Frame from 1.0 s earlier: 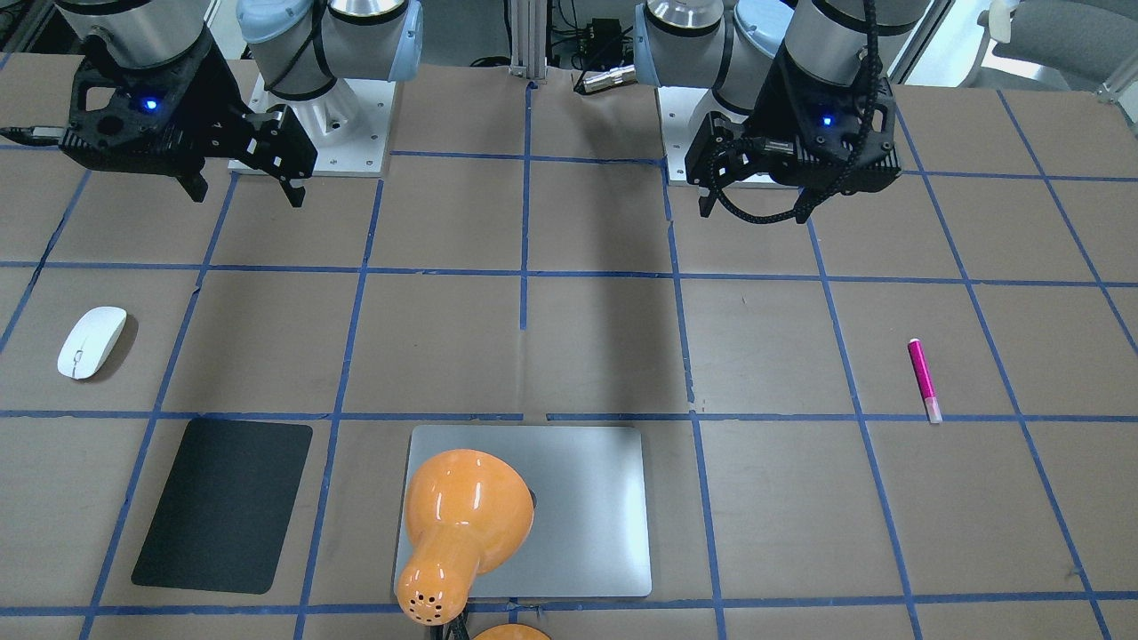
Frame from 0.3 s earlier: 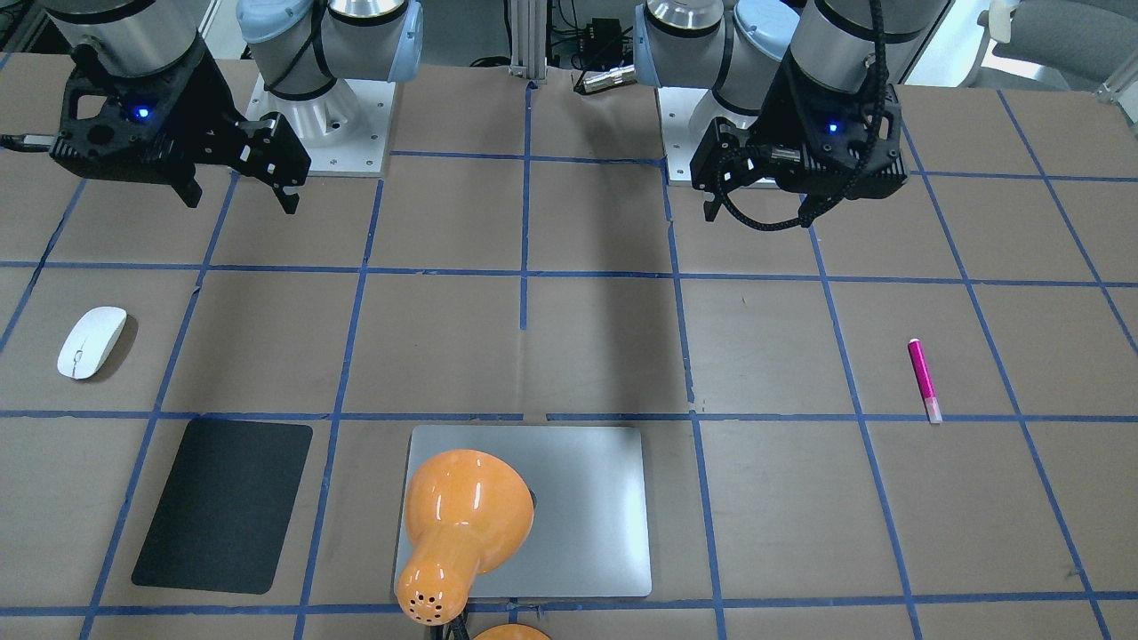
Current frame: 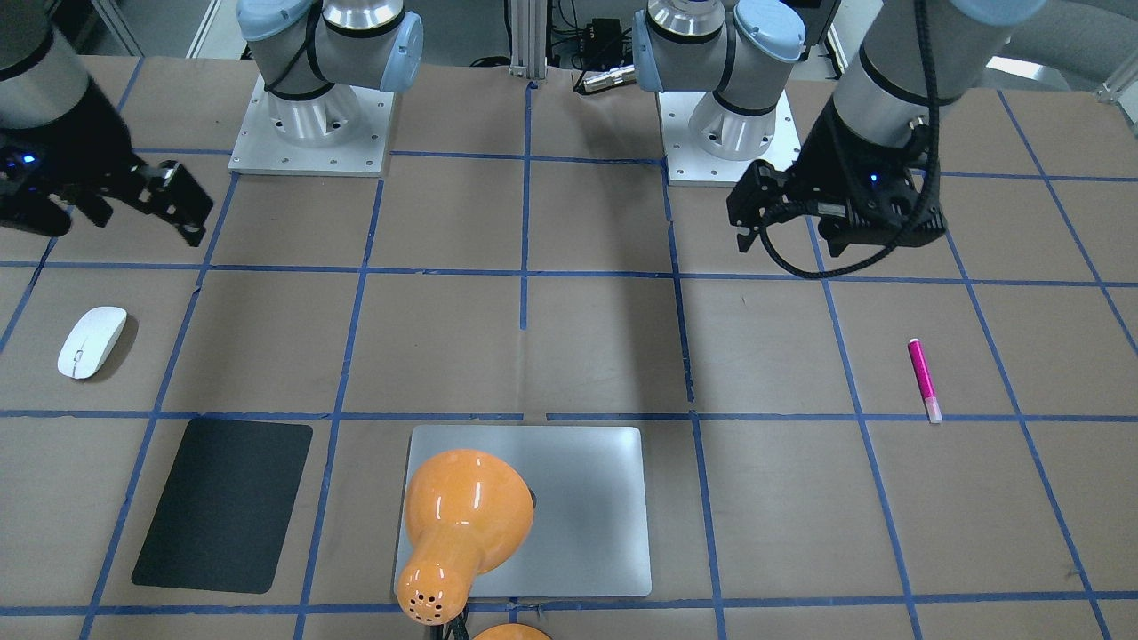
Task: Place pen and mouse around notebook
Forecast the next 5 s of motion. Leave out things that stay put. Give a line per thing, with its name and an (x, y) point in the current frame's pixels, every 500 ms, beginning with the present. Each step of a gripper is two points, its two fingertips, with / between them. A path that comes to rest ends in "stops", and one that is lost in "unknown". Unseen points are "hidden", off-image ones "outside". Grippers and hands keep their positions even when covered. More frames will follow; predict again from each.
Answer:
pink marker pen: (925, 380) (925, 380) (925, 380) (925, 380) (926, 380) (928, 379) (927, 378) (810, 358) (693, 338) (589, 325) (532, 332)
robot's left gripper: (827, 252)/(745, 248) (899, 346)/(829, 344) (954, 387)/(893, 382) (958, 383)/(905, 380) (931, 384)/(919, 384) (928, 384)/(919, 384) (926, 378)/(917, 379) (841, 368)/(833, 371) (707, 343)/(700, 349) (589, 318)/(585, 325) (534, 327)/(532, 335)
robot's right gripper: (202, 239)/(115, 221) (74, 294)/outside (63, 325)/outside (77, 340)/(18, 320) (94, 347)/(38, 328) (113, 345)/(59, 327) (114, 354)/(60, 337) (117, 354)/(63, 338) (118, 347)/(66, 331) (120, 343)/(70, 328) (116, 343)/(76, 330)

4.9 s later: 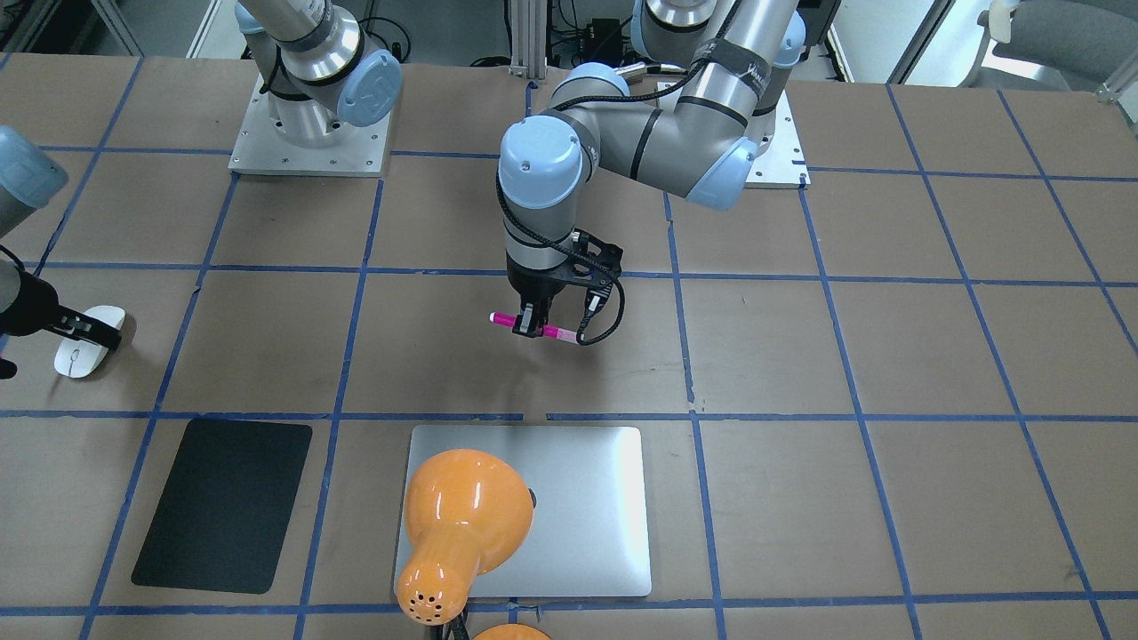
pink marker pen: (533, 329) (528, 344) (525, 354) stops
white computer mouse: (89, 341) (80, 342) (68, 354) (67, 391) (110, 445) (152, 499) (187, 520) (211, 516) (215, 516) stops
robot's left gripper: (540, 323)/(537, 331) (528, 337)/(525, 347) (551, 325)/(530, 370) (645, 295)/(591, 335) (709, 245)/(626, 244) (742, 239)/(657, 218) (780, 231)/(693, 214) (780, 228)/(694, 212) (779, 225)/(693, 209) (782, 220)/(695, 209) (784, 217)/(698, 206)
robot's right gripper: (117, 343)/(74, 330) (111, 341)/(74, 330) (92, 351)/(54, 339) (92, 386)/(48, 376) (122, 434)/(75, 425) (169, 505)/(122, 495) (229, 515)/(185, 504) (246, 510)/(203, 500) (253, 508)/(186, 494) (246, 430)/(168, 417) (283, 289)/(194, 282)

